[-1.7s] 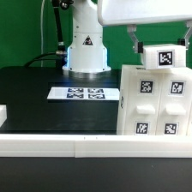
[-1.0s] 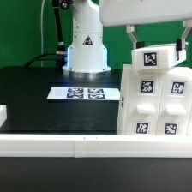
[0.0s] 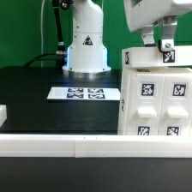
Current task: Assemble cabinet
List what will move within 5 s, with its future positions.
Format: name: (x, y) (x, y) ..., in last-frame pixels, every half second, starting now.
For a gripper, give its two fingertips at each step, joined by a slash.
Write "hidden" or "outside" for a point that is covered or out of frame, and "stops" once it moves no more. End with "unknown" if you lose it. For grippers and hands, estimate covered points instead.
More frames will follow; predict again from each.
gripper: (152, 54)/(165, 52) (159, 54)/(158, 53) (164, 53)/(155, 54) (169, 49)/(159, 49) (173, 39)/(166, 34) (165, 39)/(185, 34) (159, 40)/outside (150, 41)/outside (150, 39)/outside (150, 42)/(186, 38) (149, 48)/(172, 44)

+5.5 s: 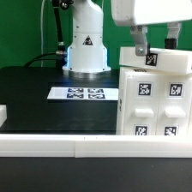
gripper: (145, 55)/(168, 50) (147, 55)/(164, 51) (146, 54)/(164, 51) (142, 54)/(168, 51) (140, 55)/(173, 52) (141, 55)/(175, 53) (144, 54)/(175, 53) (151, 56)/(174, 54) (158, 56)/(173, 55) (166, 56)/(166, 56) (173, 55)/(167, 55)

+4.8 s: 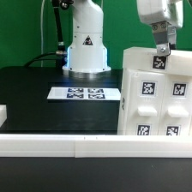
white cabinet top with markers: (163, 61) (159, 61) (156, 62) stops
white cabinet body with two doors: (160, 106) (156, 106) (153, 106) stops
gripper: (171, 55)/(165, 55) (175, 54)/(167, 54) (178, 48)/(170, 46) (178, 43)/(171, 39) (165, 43)/(190, 35) (154, 45)/outside (150, 46)/outside (147, 46)/outside (149, 50)/(187, 45) (147, 56)/(176, 50) (143, 62)/(167, 55)

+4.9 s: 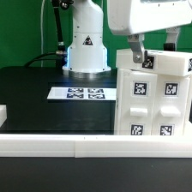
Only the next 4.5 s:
white cabinet top with markers: (156, 62) (156, 62) (157, 62) (158, 63) (157, 63) (156, 63) (156, 63) (157, 63) (159, 63) (160, 63)
gripper: (143, 62)/(167, 55) (146, 60)/(164, 56) (144, 60)/(166, 56) (138, 60)/(170, 57) (138, 59)/(173, 58) (140, 59)/(173, 58) (145, 59)/(170, 58) (155, 60)/(169, 59) (159, 59)/(164, 60) (159, 59)/(166, 60)

